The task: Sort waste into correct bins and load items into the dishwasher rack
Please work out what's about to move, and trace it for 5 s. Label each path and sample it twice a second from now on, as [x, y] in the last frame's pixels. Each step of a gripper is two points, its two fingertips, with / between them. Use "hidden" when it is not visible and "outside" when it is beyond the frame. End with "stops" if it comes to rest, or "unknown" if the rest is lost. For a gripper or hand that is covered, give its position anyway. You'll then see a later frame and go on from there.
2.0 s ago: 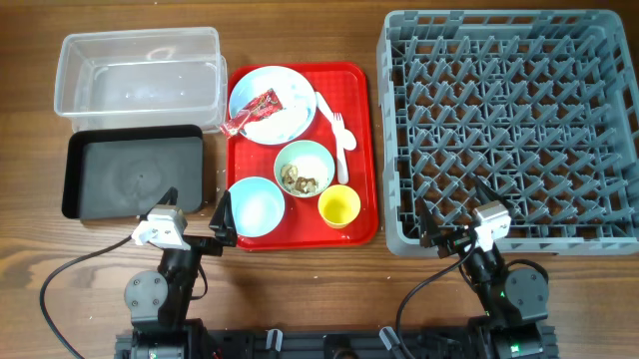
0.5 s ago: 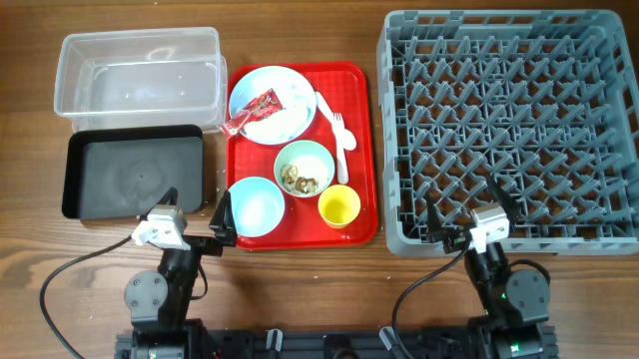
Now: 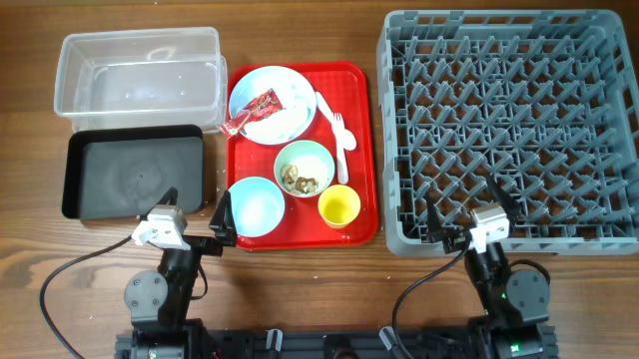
red wrapper: [252, 112] [252, 112] [252, 112] [252, 112] [252, 112] [236, 92] [153, 83] [158, 104] stops
crumpled white napkin: [279, 114] [279, 114] [279, 114] [279, 114] [279, 114] [255, 82] [138, 94] stops
yellow cup: [339, 205] [339, 205] [339, 205] [339, 205] [339, 205] [339, 205] [339, 205] [339, 205] [339, 205] [339, 205] [346, 181]
robot's left gripper: [176, 188]/[226, 192] [175, 188]/[225, 191] [143, 118]/[201, 113] [252, 77]/[296, 92] [264, 101]/[299, 116] [268, 67]/[268, 67] [126, 76]/[128, 67] [118, 41]/[158, 8] [284, 148]/[317, 149] [320, 200]/[333, 201] [333, 194]/[333, 194]
robot's right gripper: [428, 192]/[484, 175] [431, 189]/[488, 171] [426, 134]/[487, 103] [402, 119]/[451, 95] [402, 123]/[450, 100] [402, 124]/[450, 101] [400, 126]/[447, 104] [400, 126]/[447, 104] [398, 126]/[445, 104] [398, 126]/[445, 105] [396, 130]/[441, 112]

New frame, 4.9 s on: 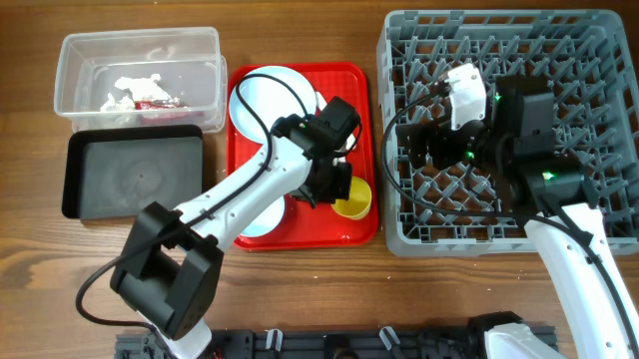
yellow cup: [351, 197] [324, 114] [332, 116] [329, 118] [383, 128] [425, 193] [424, 219] stops
green bowl: hidden [304, 169] [304, 169] [304, 169] [304, 169] [304, 169] [304, 169] [304, 169] [300, 152] [176, 155] [146, 154]
rice and food scraps: hidden [303, 177] [303, 177] [303, 177] [303, 177] [303, 177] [303, 177] [304, 180] [301, 161] [174, 169] [140, 186]
robot's left gripper: [333, 197]/[333, 197] [300, 125]/[300, 125] [308, 126]/[308, 125] [308, 125]/[308, 125] [298, 129]/[306, 122] [246, 136]/[266, 131] [247, 140]/[266, 135] [327, 168]/[346, 175] [340, 168]/[340, 168] [187, 134]/[187, 134] [145, 132]/[145, 132]
robot's right gripper: [398, 130]/[445, 111] [354, 126]/[368, 100] [344, 133]/[340, 105] [333, 133]/[332, 110] [371, 123]/[386, 123] [426, 199]/[459, 203] [407, 168]/[453, 173] [439, 113]/[486, 124] stops

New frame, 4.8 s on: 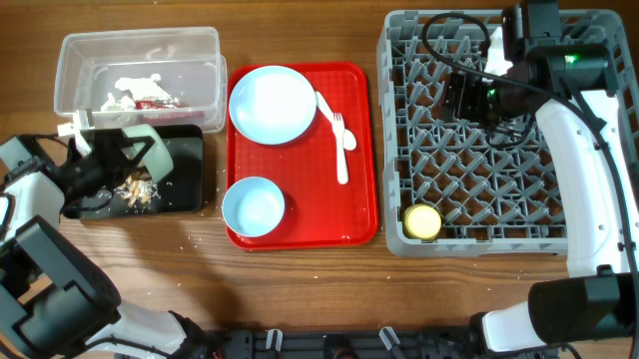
green bowl: [149, 153] [140, 156] [164, 161] [223, 167] [283, 172] [318, 171] [325, 162] hidden hidden [436, 31] [433, 37]
robot's left gripper: [153, 139]/[153, 139] [121, 134]/[121, 134] [121, 137]/[121, 136] [330, 156]/[330, 156] [266, 125]/[290, 122] [177, 126]/[206, 110] [171, 132]/[212, 109] [167, 136]/[213, 109] stops
robot's right gripper: [439, 109]/[485, 120] [439, 110]/[485, 120] [438, 111]/[486, 120] [438, 109]/[485, 116] [382, 99]/[426, 97] [326, 169]/[351, 163] [341, 174]/[342, 174] [492, 10]/[493, 10] [471, 9]/[471, 9] [452, 23]/[452, 23] [461, 31]/[461, 31]

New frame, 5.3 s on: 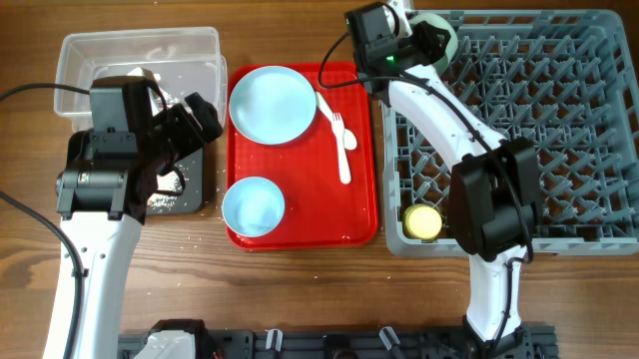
green bowl: [430, 42] [417, 62] [412, 67] [412, 67] [412, 67] [412, 67] [412, 67] [412, 67] [412, 67] hidden hidden
light blue bowl: [254, 206] [254, 206] [254, 206] [256, 203] [336, 156] [475, 87] [451, 107] [440, 114] [420, 143] [414, 151] [414, 151]
light blue plate: [273, 105] [273, 105] [273, 105] [273, 105] [273, 105] [273, 105] [273, 105] [273, 105] [273, 105] [283, 92] [303, 69]
robot's right gripper: [442, 39]/[449, 33] [400, 53]/[424, 33] [295, 101]/[338, 79] [284, 196]/[299, 196] [312, 187]/[313, 187] [535, 95]/[535, 95] [474, 97]/[474, 97] [440, 110]/[451, 101] [380, 132]/[402, 113] [294, 87]/[327, 79] [303, 125]/[314, 129]

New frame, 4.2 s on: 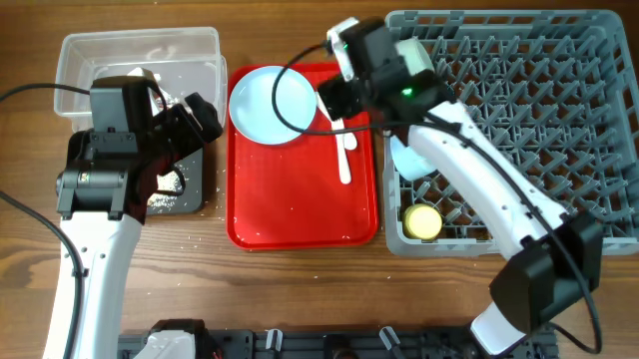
light blue plate: [273, 105] [293, 81] [313, 58] [332, 35] [517, 32] [473, 74] [473, 74] [473, 74] [473, 74] [473, 74] hidden
white plastic fork: [340, 148] [340, 148] [340, 148] [340, 148] [340, 148] [340, 148] [340, 148] [340, 148] [340, 148] [344, 130] [392, 121]
robot's right gripper: [326, 92]/[369, 66] [311, 114]/[329, 119] [309, 131]/[309, 131] [393, 35]/[393, 35] [543, 35]/[543, 35] [483, 53]/[491, 50] [423, 38]/[481, 19] [325, 116]/[355, 115] [333, 133]/[348, 134] [331, 135]/[331, 135] [390, 104]/[391, 104]

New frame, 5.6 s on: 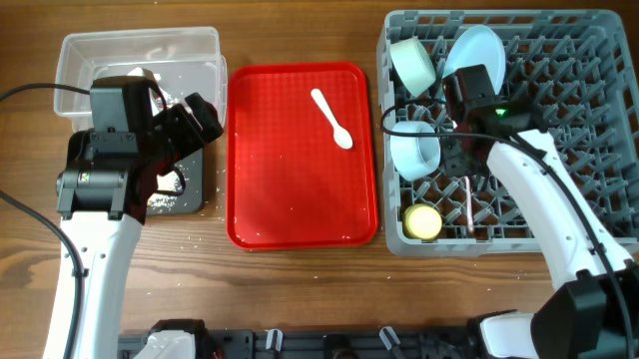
white plastic spoon: [332, 120] [332, 120] [332, 120] [337, 122] [395, 131] [468, 165] [455, 187] stops
robot's right gripper: [468, 161]/[481, 158] [373, 81]/[400, 71] [331, 128]/[345, 121] [341, 122]/[343, 121] [367, 102]/[370, 101] [473, 171]/[477, 172] [476, 138]/[520, 145] [485, 76]/[552, 82] [460, 180]/[514, 183] [456, 181]/[508, 180] [452, 182]/[504, 180]

